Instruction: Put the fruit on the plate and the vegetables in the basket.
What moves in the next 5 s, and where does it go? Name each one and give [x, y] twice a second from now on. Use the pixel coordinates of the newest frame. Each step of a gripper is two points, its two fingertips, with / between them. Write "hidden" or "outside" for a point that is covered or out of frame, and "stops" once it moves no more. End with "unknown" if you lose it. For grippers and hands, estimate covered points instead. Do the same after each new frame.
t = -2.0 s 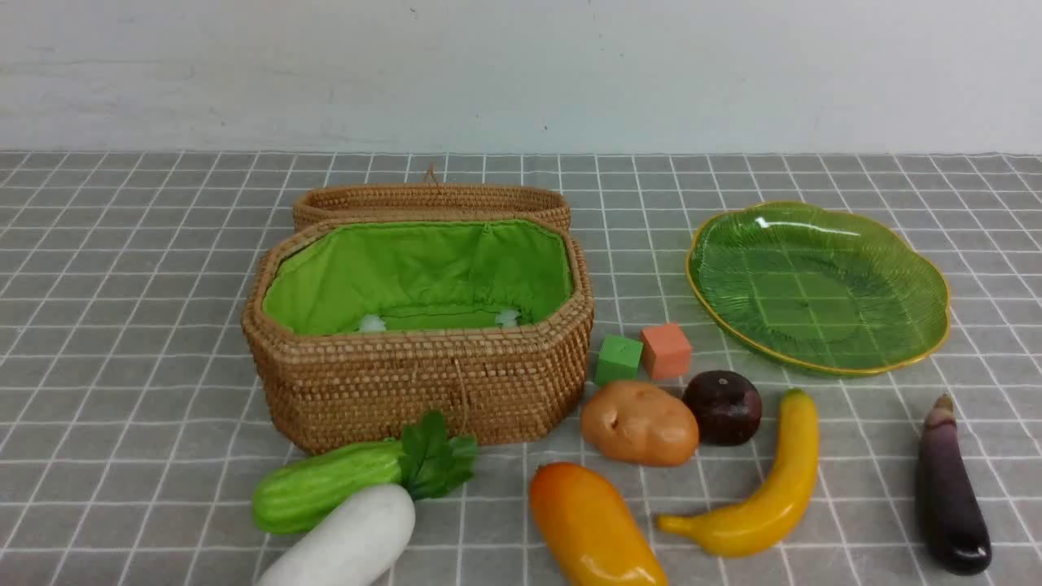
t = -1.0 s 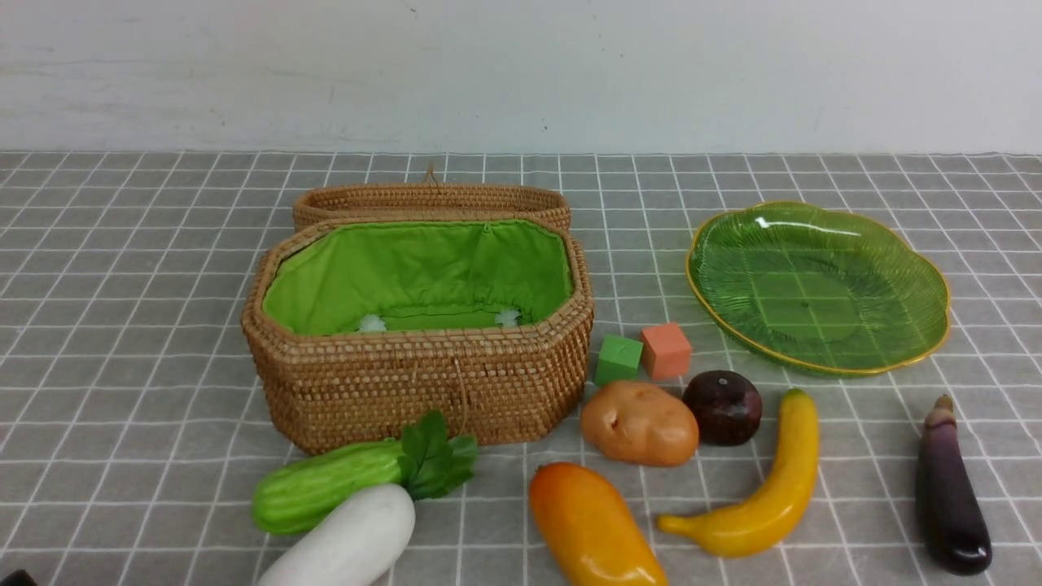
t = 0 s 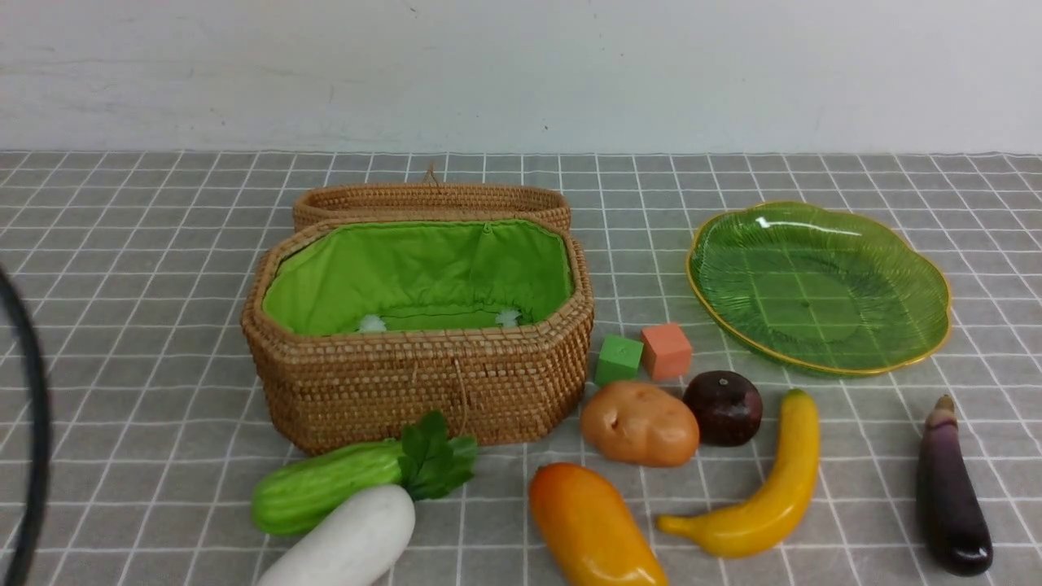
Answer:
white radish with green leaves: [355, 524] [355, 524] [350, 517] [334, 409] [350, 114] [392, 250] [417, 332] stops
robot's left gripper: outside [189, 480]/[252, 490] [288, 562]/outside [254, 492]/[314, 534] [348, 136]/[412, 185] [372, 179]/[450, 228] [353, 200]/[422, 225] [611, 270]/[637, 292] [251, 348]/[251, 348] [255, 438]/[256, 438] [293, 473]/[351, 519]

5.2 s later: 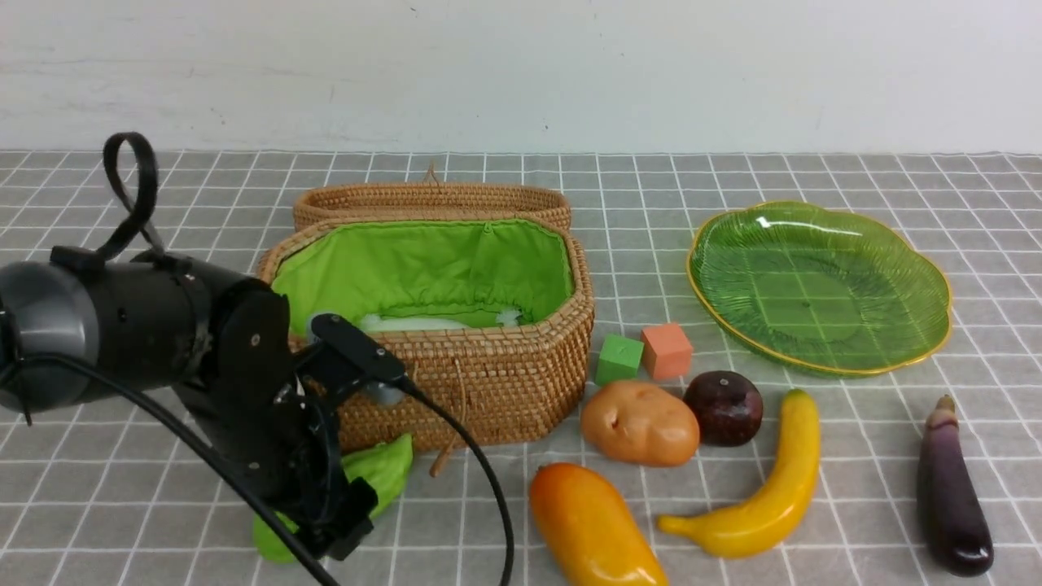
green cucumber: [332, 500] [333, 393] [348, 232] [375, 212] [378, 272] [368, 300] stops
robot's left gripper: [294, 494]/[350, 550] [277, 500]/[313, 543] [276, 210]/[331, 244] [341, 256]/[381, 287] [311, 250]/[374, 300] [65, 310]/[72, 314] outside outside outside outside outside

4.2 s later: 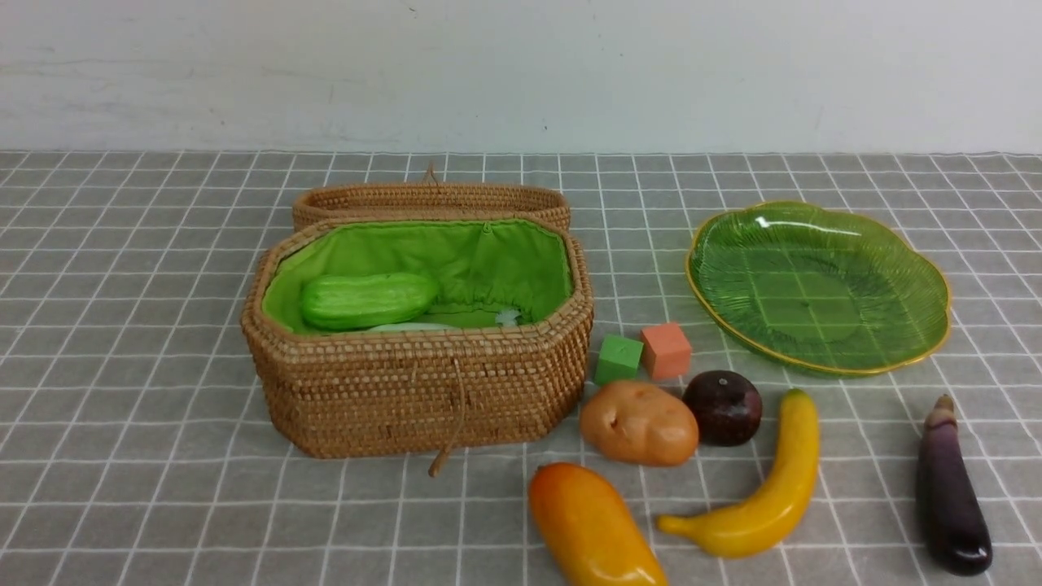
purple eggplant: [951, 493] [951, 493] [951, 493] [951, 493] [951, 493] [951, 493] [951, 493] [951, 493] [963, 498] [965, 391] [664, 213]
robot's right gripper: outside outside outside outside outside outside outside [1034, 435]/outside [933, 492]/[994, 505] [950, 412]/[1008, 429] [616, 167]/[656, 154]

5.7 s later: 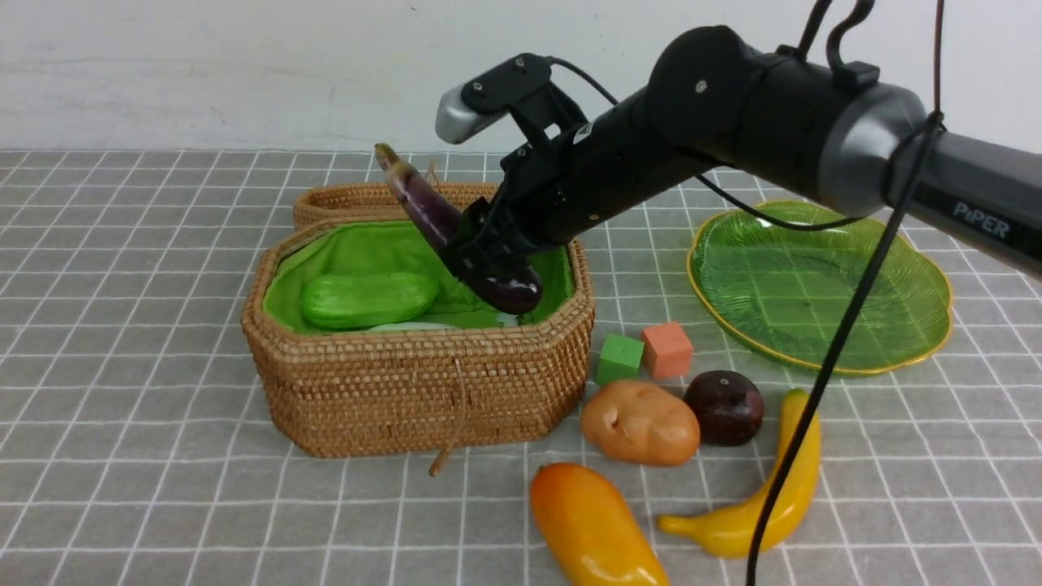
purple eggplant: [462, 239] [458, 300] stops
orange mango: [596, 534] [596, 534] [596, 534] [596, 534] [596, 534] [593, 538] [576, 556] [607, 503] [669, 403] [731, 302] [755, 267]
robot's right gripper: [452, 261]/[486, 234] [450, 266]/[487, 235] [449, 277]/[494, 238] [459, 285]/[505, 245] [520, 480]/[579, 428] [547, 544]/[609, 503] [526, 577]/[587, 539] [544, 542]/[606, 510] [641, 339]/[701, 343] [738, 230]/[789, 245] [733, 237]/[788, 255]

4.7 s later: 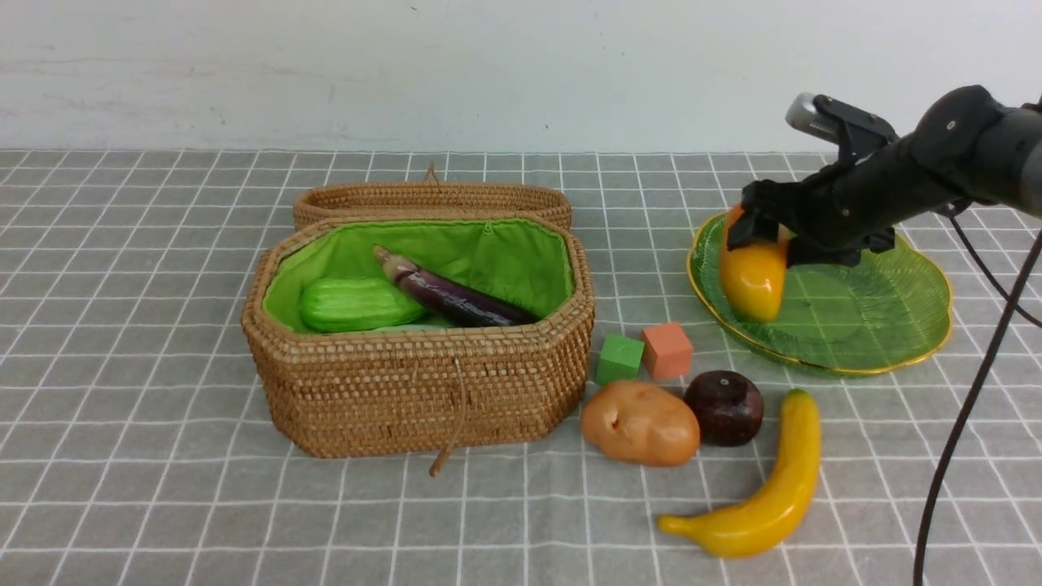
orange mango: [755, 262] [755, 271] [755, 280] stops
yellow banana: [767, 493] [753, 487] [739, 482] [728, 477] [727, 476] [732, 487] [789, 508] [871, 470] [906, 322] [871, 263] [863, 303]
dark purple round fruit: [721, 407] [718, 405] [714, 403] [711, 402] [711, 402] [710, 402] [693, 393] [672, 384] stops
robot's right gripper: [736, 238]/[785, 253] [743, 214]/[807, 234] [862, 374]/[942, 398] [785, 452]/[857, 481] [741, 397]/[813, 424] [717, 482]/[786, 502] [762, 476]/[807, 485] [860, 463]/[908, 472] [902, 242]/[943, 242] [862, 275]/[895, 277] [850, 246]/[918, 254]

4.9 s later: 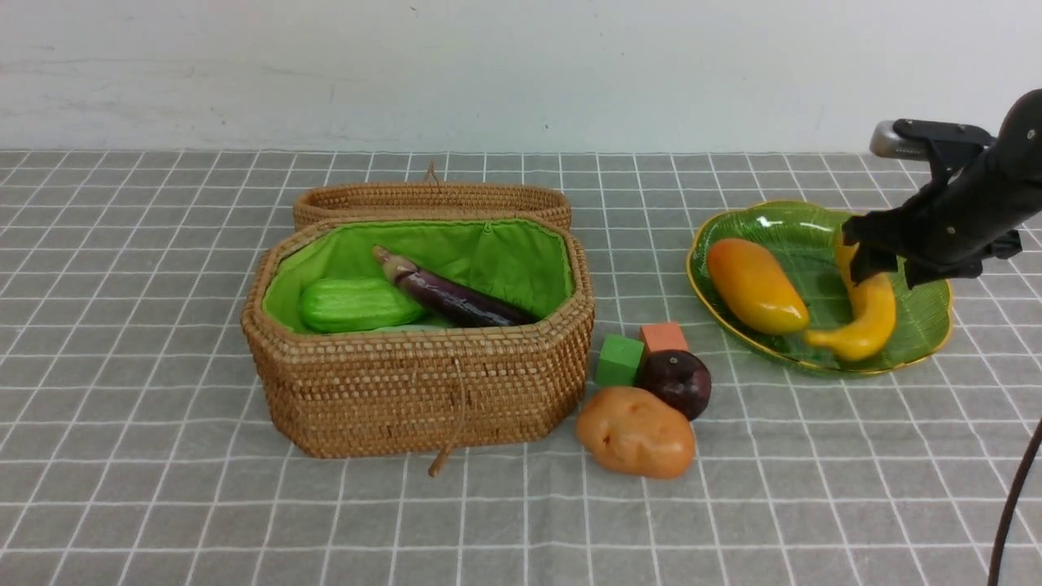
dark purple round fruit: [672, 384] [672, 384] [672, 384] [674, 381] [751, 361] [830, 297] [831, 292] stops
brown potato: [635, 431] [635, 431] [635, 431] [636, 430] [637, 436] [644, 424] [645, 423] [645, 423] [644, 428] [645, 390] [594, 272]
robot's right gripper: [855, 271]/[906, 274] [777, 315]/[847, 330] [653, 369]/[721, 370] [651, 382]/[708, 383] [734, 349]/[795, 354] [811, 285]/[867, 298] [815, 252]/[887, 269] [670, 362]/[738, 347] [624, 451]/[679, 427] [638, 425]/[693, 401] [587, 255]/[642, 234]

